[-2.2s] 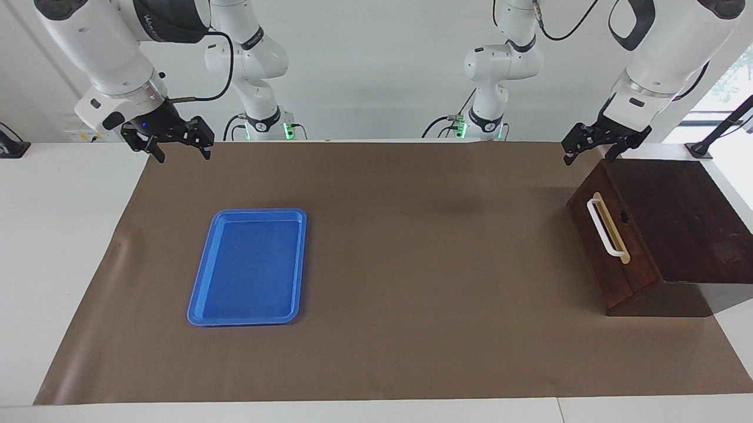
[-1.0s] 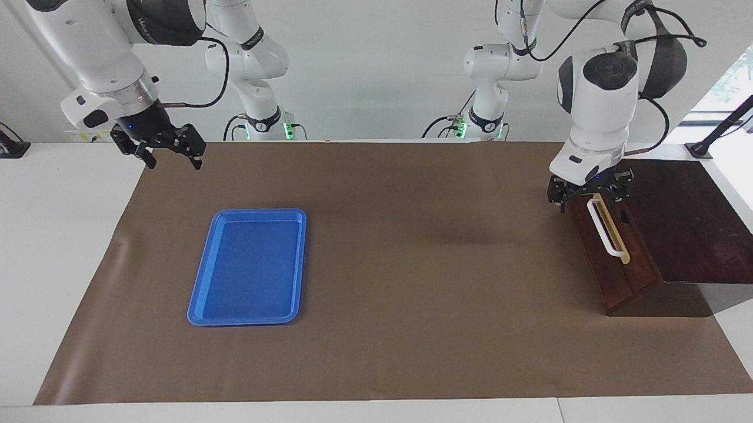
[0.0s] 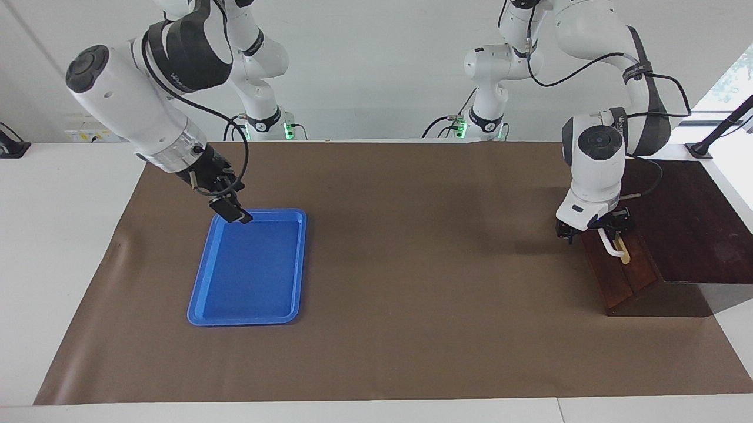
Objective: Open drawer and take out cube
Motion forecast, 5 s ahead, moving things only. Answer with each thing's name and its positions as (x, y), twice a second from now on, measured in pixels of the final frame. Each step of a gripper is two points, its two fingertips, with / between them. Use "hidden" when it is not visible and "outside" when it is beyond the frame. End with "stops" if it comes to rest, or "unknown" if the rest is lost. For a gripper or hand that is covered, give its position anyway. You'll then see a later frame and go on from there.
yellow cube: hidden hidden (603, 230) (587, 231) stops
wooden drawer with white handle: (651, 231) (643, 232) (611, 233) (597, 234) stops
robot's left gripper: (572, 242)/(611, 237) (560, 247)/(597, 240) (527, 249)/(564, 242) (515, 248)/(551, 242) (517, 242)/(554, 233) (562, 237)/(594, 220) (618, 243)/(623, 214) (612, 240)/(602, 210) (595, 242)/(587, 212) (595, 242)/(587, 214) (593, 239)/(588, 222)
robot's right gripper: (243, 191)/(249, 220) (296, 202)/(300, 235) (335, 216)/(339, 249) (339, 216)/(342, 248) (345, 212)/(348, 243) (342, 215)/(344, 245) stops

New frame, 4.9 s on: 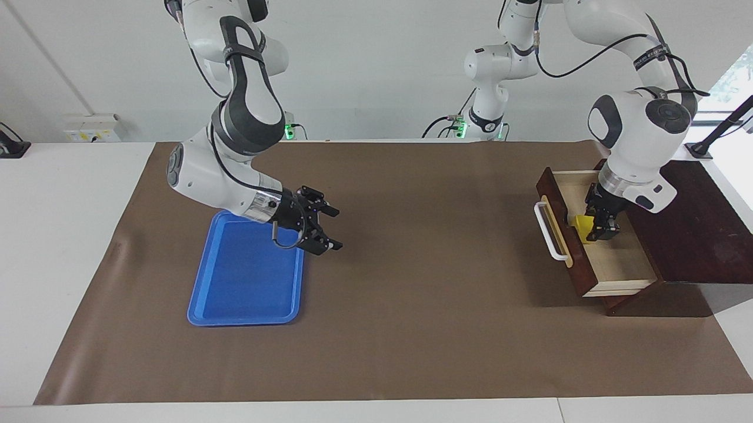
yellow cube: (587, 229) (600, 212) (549, 206) (480, 199) (445, 200) (436, 206) (423, 211) stops
robot's left gripper: (592, 239)/(588, 223) (614, 223)/(609, 205) (560, 216)/(553, 197) (489, 207)/(481, 189) (458, 208)/(448, 191) (448, 213)/(438, 196) (435, 220)/(427, 204) stops
robot's right gripper: (337, 216)/(340, 246) (336, 216)/(338, 246) (333, 216)/(336, 245) (346, 212)/(350, 240) (375, 212)/(383, 240) (386, 206)/(397, 232) (391, 205)/(402, 231) (397, 206)/(407, 232) (404, 204)/(416, 229) (410, 201)/(421, 224) (412, 206)/(420, 223)

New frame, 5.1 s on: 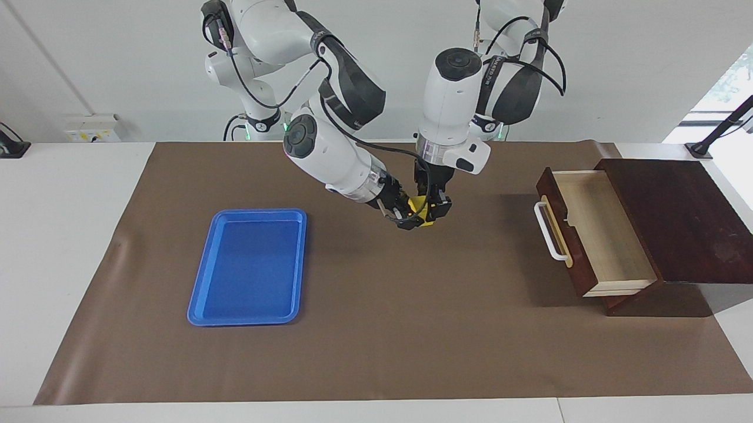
yellow cube: (420, 211) (400, 224) (338, 247) (274, 261) (252, 261) stops
wooden drawer with white handle: (597, 234) (597, 234) (597, 234) (597, 234) (601, 233) (618, 232) (641, 233) (649, 231) stops
robot's left gripper: (431, 220)/(422, 204) (451, 227)/(436, 198) (506, 236)/(494, 205) (546, 242)/(535, 212) (571, 245)/(560, 215) (591, 244)/(581, 214) (616, 244)/(604, 215) (626, 242)/(613, 213) (622, 238)/(612, 209) (603, 205)/(615, 181) (583, 176)/(614, 164)
robot's right gripper: (411, 206)/(420, 223) (402, 213)/(409, 231) (333, 244)/(332, 266) (267, 255)/(263, 275) (252, 256)/(248, 274) (252, 254)/(249, 271) (253, 252)/(249, 269) (252, 247)/(249, 270) (234, 230)/(236, 258) (220, 183)/(240, 203) (182, 162)/(222, 167)

